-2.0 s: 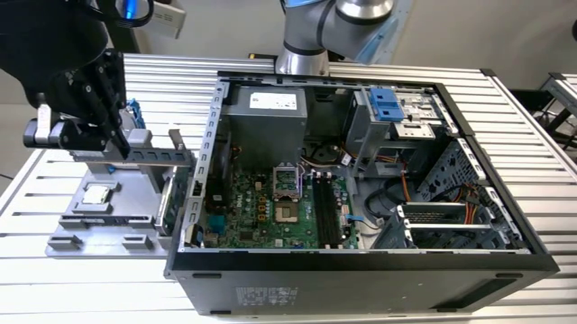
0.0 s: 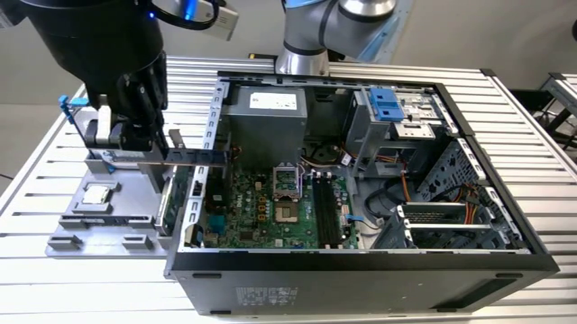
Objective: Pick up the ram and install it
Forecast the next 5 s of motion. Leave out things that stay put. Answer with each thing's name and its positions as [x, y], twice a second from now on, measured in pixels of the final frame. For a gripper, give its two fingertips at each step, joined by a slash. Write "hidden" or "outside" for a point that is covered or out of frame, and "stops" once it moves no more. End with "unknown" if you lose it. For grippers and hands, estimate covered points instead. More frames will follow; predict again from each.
RAM stick: [170, 157] [180, 157] [190, 157] [200, 157] [211, 157] [222, 157] [234, 157] [244, 157] [255, 157] [266, 157] [277, 157]
gripper: [158, 156]/[158, 156] [168, 156]/[168, 156] [179, 156]/[179, 156] [190, 156]/[190, 156] [201, 156]/[201, 156] [213, 156]/[213, 156] [224, 157]/[224, 157] [235, 157]/[235, 157] [246, 157]/[246, 157] [256, 157]/[256, 157] [267, 157]/[267, 157]

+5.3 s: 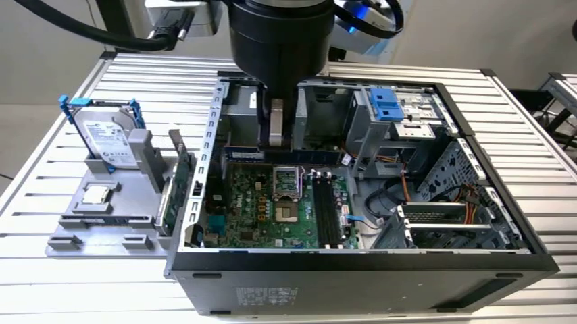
RAM stick: [283, 157] [294, 157] [305, 157] [316, 157] [328, 156] [340, 156] [351, 155] [360, 155] [363, 154] [367, 154] [371, 153]
gripper: [274, 157]/[274, 157] [286, 157]/[286, 157] [298, 156]/[298, 156] [309, 156]/[309, 156] [320, 156]/[320, 156] [330, 156]/[330, 156] [340, 155]/[340, 155] [350, 155]/[350, 155] [358, 155]/[358, 155] stops

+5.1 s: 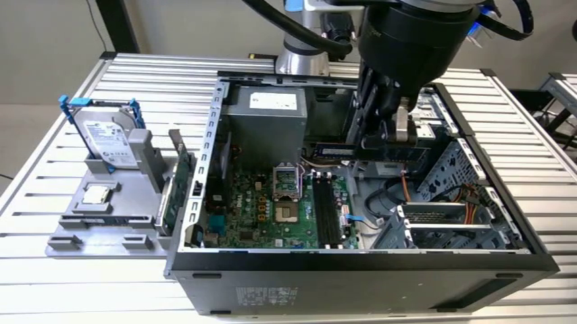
RAM stick: [371, 153] [369, 144] [367, 136] [367, 132] [366, 130] stops
gripper: [361, 152]/[361, 152] [359, 143]/[359, 143] [358, 134]/[358, 134] [357, 128]/[357, 128] stops

